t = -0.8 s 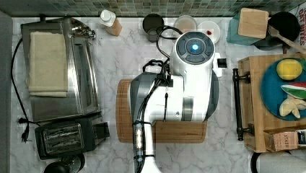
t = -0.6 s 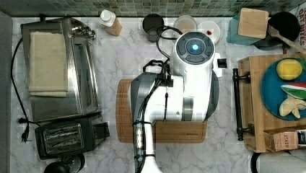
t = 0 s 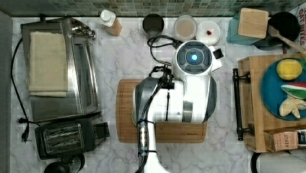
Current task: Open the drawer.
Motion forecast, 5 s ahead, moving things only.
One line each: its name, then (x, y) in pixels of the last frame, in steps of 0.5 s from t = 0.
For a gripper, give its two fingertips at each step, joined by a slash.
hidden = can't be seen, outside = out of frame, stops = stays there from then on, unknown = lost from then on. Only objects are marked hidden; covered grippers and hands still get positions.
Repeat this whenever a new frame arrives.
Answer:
wooden drawer with black handle: (274, 103) (274, 103) (274, 103) (274, 103) (274, 103) (274, 103) (274, 103) (274, 103) (274, 103) (274, 103) (267, 104)
gripper: (196, 80)/(174, 72) (208, 87)/(186, 87) (240, 98)/(218, 97) (259, 104)/(237, 102) (258, 98)/(234, 97) (253, 92)/(230, 91) (250, 95)/(228, 95) (244, 100)/(223, 100) (242, 104)/(222, 103) (241, 111)/(222, 110) (239, 111)/(220, 108)

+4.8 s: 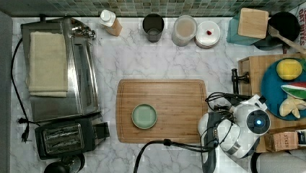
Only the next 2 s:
wooden drawer with black handle: (274, 103) (257, 104) (239, 105) (232, 105) (229, 105)
gripper: (241, 111)/(221, 108) (229, 110)/(210, 108) (199, 110)/(180, 110) (190, 110)/(171, 108) (190, 109)/(172, 108)

